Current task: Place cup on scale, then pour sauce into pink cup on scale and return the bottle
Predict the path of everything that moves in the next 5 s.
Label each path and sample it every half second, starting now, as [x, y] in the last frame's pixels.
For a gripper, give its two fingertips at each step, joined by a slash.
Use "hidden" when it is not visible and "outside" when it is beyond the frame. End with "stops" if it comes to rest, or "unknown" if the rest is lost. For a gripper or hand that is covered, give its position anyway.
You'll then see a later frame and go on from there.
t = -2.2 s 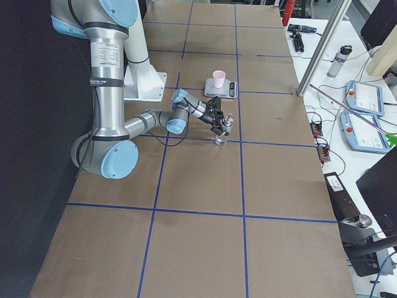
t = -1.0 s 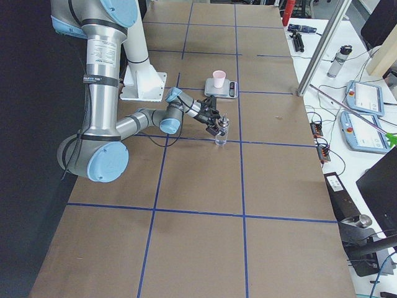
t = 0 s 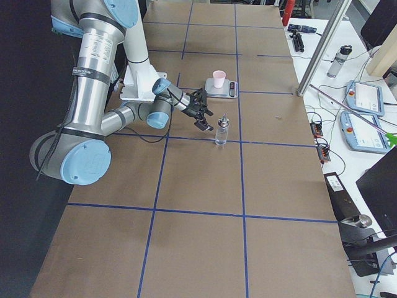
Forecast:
robot's left gripper: outside outside outside outside outside outside/[232, 1] outside/[226, 4] outside/[226, 1] outside outside outside
robot's right gripper: [212, 116]/[213, 129] [206, 107]/[206, 122] [220, 117]/[221, 136] [223, 148]/[225, 168] [219, 166]/[219, 187] [213, 176]/[216, 197] [213, 187]/[214, 208] [209, 188]/[210, 210] [207, 190]/[207, 212] [210, 190]/[209, 212] [211, 189]/[210, 211]

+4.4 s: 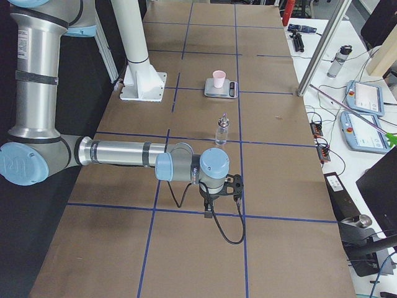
robot's right gripper: [209, 191]/[208, 212] [211, 190]/[210, 212] [218, 187]/[215, 209] [221, 192]/[218, 214] [222, 192]/[219, 214] stops

